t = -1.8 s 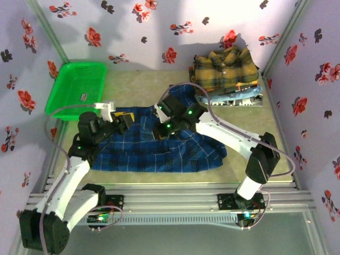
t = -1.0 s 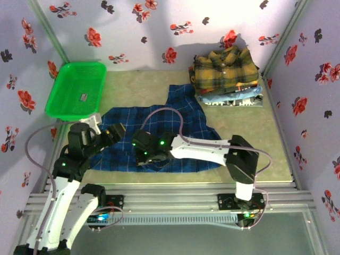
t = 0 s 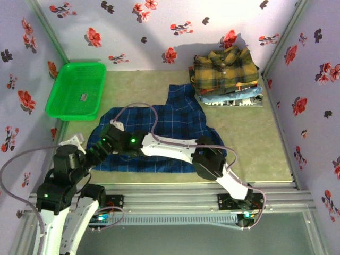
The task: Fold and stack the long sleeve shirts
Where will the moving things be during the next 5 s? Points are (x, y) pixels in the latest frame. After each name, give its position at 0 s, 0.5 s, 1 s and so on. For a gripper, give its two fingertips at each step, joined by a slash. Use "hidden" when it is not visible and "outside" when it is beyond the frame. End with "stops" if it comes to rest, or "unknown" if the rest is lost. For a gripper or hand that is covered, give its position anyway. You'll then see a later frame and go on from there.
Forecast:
robot's left gripper: (96, 150)/(107, 143) (93, 158)/(104, 149) (97, 174)/(109, 163) (97, 169)/(109, 158) (101, 168)/(107, 161) (103, 168)/(105, 166) (103, 167)/(105, 164) (141, 129)/(153, 124) (164, 130)/(174, 133) (164, 136)/(172, 139) (167, 138)/(170, 140)
robot's right gripper: (105, 146)/(111, 146) (139, 150)/(154, 150) (185, 152)/(198, 154) (185, 152)/(198, 153) (188, 148)/(201, 150) (196, 151)/(204, 152) (208, 158)/(212, 160) (197, 153)/(205, 158) (197, 158)/(206, 164) (198, 159)/(207, 164) (196, 154)/(205, 160)

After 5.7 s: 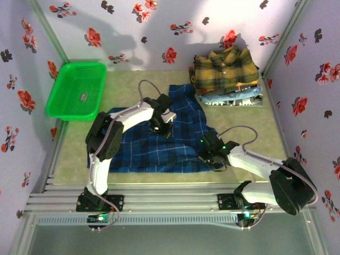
blue plaid shirt: (157, 135) (158, 136) (158, 136) (158, 136) (159, 136) (159, 135) (158, 136) (156, 137) (156, 142) (158, 145) (158, 145)
robot's left gripper: (166, 136)/(166, 136) (165, 129)/(173, 132) (167, 134)/(174, 137) (171, 138)/(172, 139) (170, 134)/(170, 134) (167, 132)/(173, 133) (141, 137)/(151, 134) (112, 160)/(120, 152) (110, 164)/(120, 152) (105, 145)/(117, 131) (113, 118)/(131, 112)
robot's right gripper: (204, 158)/(204, 159) (204, 159)/(205, 159) (205, 159)/(205, 160) (205, 160)/(206, 160) (208, 164)/(209, 164) (209, 163)/(212, 165) (196, 152)/(202, 155) (193, 152)/(198, 154) (208, 162)/(213, 165) (215, 151)/(224, 157) (186, 107)/(200, 108)

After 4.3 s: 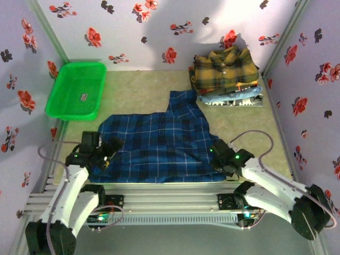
robot's left gripper: (109, 160)/(121, 145) (109, 119)/(127, 110) (107, 120)/(123, 114) (101, 118)/(117, 112) (98, 119)/(113, 112) (97, 119)/(112, 112) (96, 121)/(111, 114) (96, 120)/(111, 115) (96, 117)/(112, 113) (103, 105)/(118, 103) (112, 108)/(122, 107)
robot's right gripper: (215, 163)/(222, 167) (197, 120)/(212, 123) (178, 98)/(190, 99) (189, 94)/(200, 95) (186, 96)/(195, 97) (185, 97)/(194, 98) (180, 98)/(189, 99) (182, 98)/(189, 99) (185, 99)/(186, 99) (185, 96)/(185, 96) (190, 101)/(190, 101)

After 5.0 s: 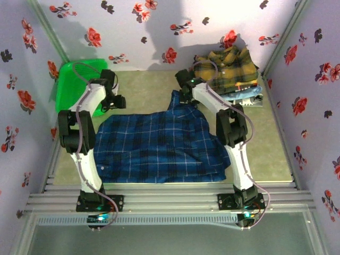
blue plaid shirt: (158, 145) (166, 143) (166, 143) (166, 143) (166, 143) (166, 143) (165, 144) (163, 147) (162, 151) (164, 153) (165, 155)
robot's left gripper: (112, 108)/(122, 107) (115, 108)/(126, 108) (115, 107)/(128, 107) (119, 99)/(129, 99) (121, 109)/(129, 109) (124, 110)/(125, 110) (121, 109)/(122, 109) (117, 112)/(118, 112) (113, 121)/(115, 121) (107, 131)/(116, 132) (114, 118)/(130, 114)
robot's right gripper: (189, 101)/(190, 101) (201, 97)/(202, 97) (200, 97)/(200, 97) (200, 97)/(200, 97) (198, 98)/(199, 97) (197, 98)/(198, 98) (198, 100)/(198, 100) (199, 115)/(199, 114) (202, 131)/(202, 131) (203, 149)/(203, 149) (194, 149)/(209, 149)

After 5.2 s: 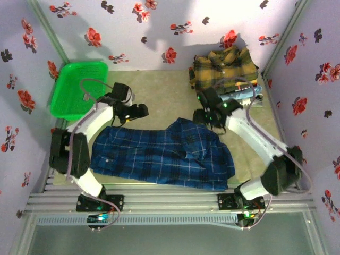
blue plaid shirt: (165, 156) (165, 156) (165, 156) (165, 156) (165, 156) (165, 156) (164, 154) (162, 152) (159, 149) (153, 148) (150, 150)
robot's left gripper: (131, 118)/(145, 114) (113, 132)/(125, 124) (112, 132)/(125, 124) (133, 126)/(145, 117) (134, 131)/(146, 122) (134, 131)/(145, 122) (131, 131)/(141, 122) (127, 132)/(138, 122) (123, 130)/(132, 120) (118, 128)/(126, 117) (118, 127)/(126, 116)
robot's right gripper: (197, 121)/(212, 123) (182, 117)/(193, 116) (178, 118)/(186, 116) (184, 105)/(184, 105) (178, 107)/(186, 105) (181, 119)/(187, 117) (184, 119)/(184, 119) (182, 112)/(182, 111) (183, 92)/(183, 92) (182, 113)/(182, 113) (184, 140)/(184, 140)

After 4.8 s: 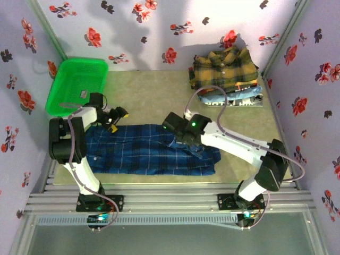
blue plaid shirt: (150, 150) (150, 149) (150, 149) (150, 145) (147, 134) (149, 131) stops
robot's left gripper: (117, 127)/(126, 116) (119, 116)/(128, 105) (155, 126)/(161, 123) (174, 137)/(179, 136) (170, 122)/(174, 121) (168, 114)/(174, 111) (167, 96)/(177, 91) (134, 109)/(149, 107) (121, 133)/(137, 132) (123, 137)/(139, 136) (135, 137)/(149, 136)
robot's right gripper: (188, 136)/(189, 136) (184, 149)/(184, 149) (190, 153)/(190, 153) (193, 154)/(193, 154) (188, 147)/(189, 147) (180, 149)/(182, 149) (182, 142)/(195, 144) (179, 143)/(186, 142) (179, 145)/(186, 144) (181, 146)/(184, 145) (182, 140)/(182, 140)

